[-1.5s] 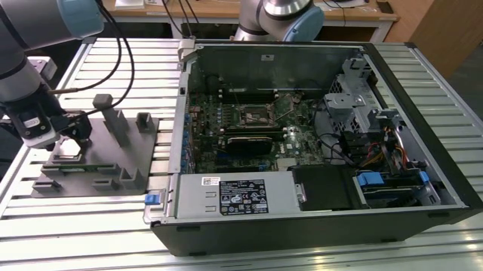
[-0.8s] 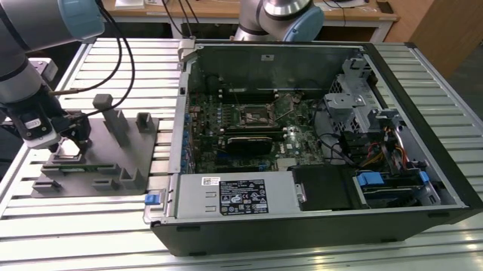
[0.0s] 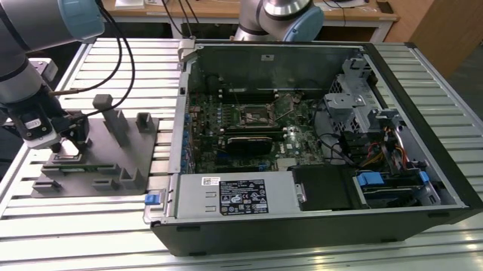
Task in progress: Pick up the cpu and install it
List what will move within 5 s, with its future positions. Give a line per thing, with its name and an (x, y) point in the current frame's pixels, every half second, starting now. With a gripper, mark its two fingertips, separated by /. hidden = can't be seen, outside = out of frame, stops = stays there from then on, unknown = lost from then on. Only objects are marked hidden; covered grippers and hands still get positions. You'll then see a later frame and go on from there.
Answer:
silver square CPU: (69, 151) (68, 150) (68, 150) (67, 149) (66, 147) (64, 146) (63, 144) (63, 143) (62, 142) stops
gripper: (84, 151)/(63, 151) (84, 151)/(63, 152) (84, 151)/(63, 151) (83, 149)/(62, 150) (82, 149)/(61, 149) (81, 148)/(60, 148) (80, 146)/(59, 147) (80, 146)/(59, 147) (79, 145)/(58, 146) stops

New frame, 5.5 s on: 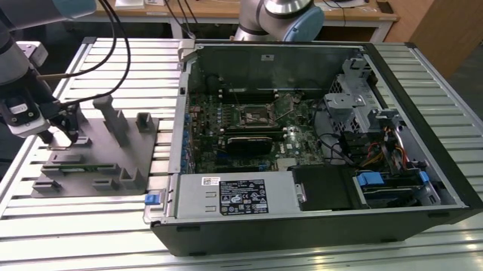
silver square CPU: (59, 139) (58, 138) (57, 137) (57, 137) (56, 136) (55, 135) (54, 135) (54, 134) stops
gripper: (77, 142)/(55, 143) (76, 141)/(54, 142) (76, 141)/(53, 141) (75, 140)/(53, 140) (74, 139)/(52, 139) (74, 138)/(51, 139) (73, 138)/(51, 138) (73, 137)/(50, 137) stops

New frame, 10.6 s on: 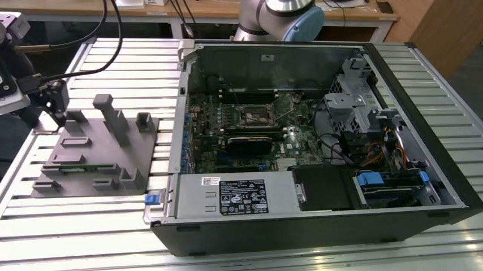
silver square CPU: (45, 123) (43, 122) (41, 120) (39, 118) (38, 116) (36, 114) (33, 111) (31, 109) (29, 106) (27, 104) (25, 101)
gripper: (65, 127)/(41, 128) (63, 125)/(39, 126) (62, 124)/(38, 124) (60, 122)/(36, 122) (59, 119)/(34, 120) (57, 117)/(32, 118) (55, 115)/(30, 115) (53, 113)/(28, 113) (51, 110)/(25, 111) (50, 108)/(23, 108) (48, 106)/(21, 106)

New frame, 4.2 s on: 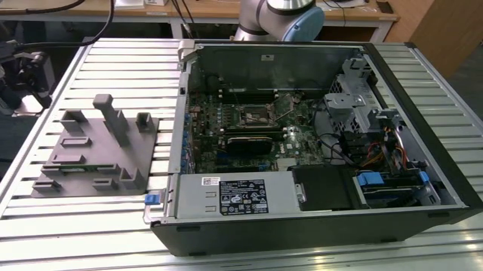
silver square CPU: (28, 105) (26, 103) (24, 100) (22, 99) (19, 96) (17, 93) (14, 89) (11, 85) (9, 81) (6, 76) (4, 71)
gripper: (51, 109)/(25, 110) (49, 107)/(22, 108) (47, 105)/(20, 105) (45, 103)/(18, 103) (43, 100)/(16, 101) (41, 98)/(14, 98) (39, 95)/(11, 95) (35, 90)/(7, 90) (32, 86)/(3, 87) (29, 83)/(0, 83) (25, 78)/outside

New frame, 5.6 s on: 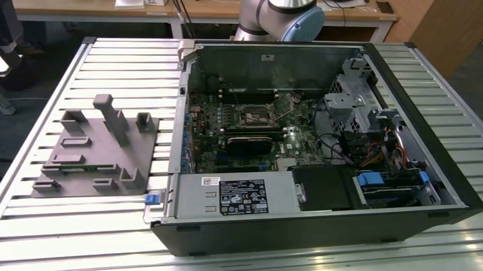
silver square CPU: (1, 66) (1, 64) (2, 62) (2, 60) (3, 58) (4, 57) (6, 57) (7, 56) (9, 56) stops
gripper: (20, 71)/outside (16, 66)/outside (16, 64)/outside (22, 64)/outside (26, 64)/outside (29, 64)/outside (30, 64)/outside (32, 64)/(1, 64) (34, 64)/(3, 64) stops

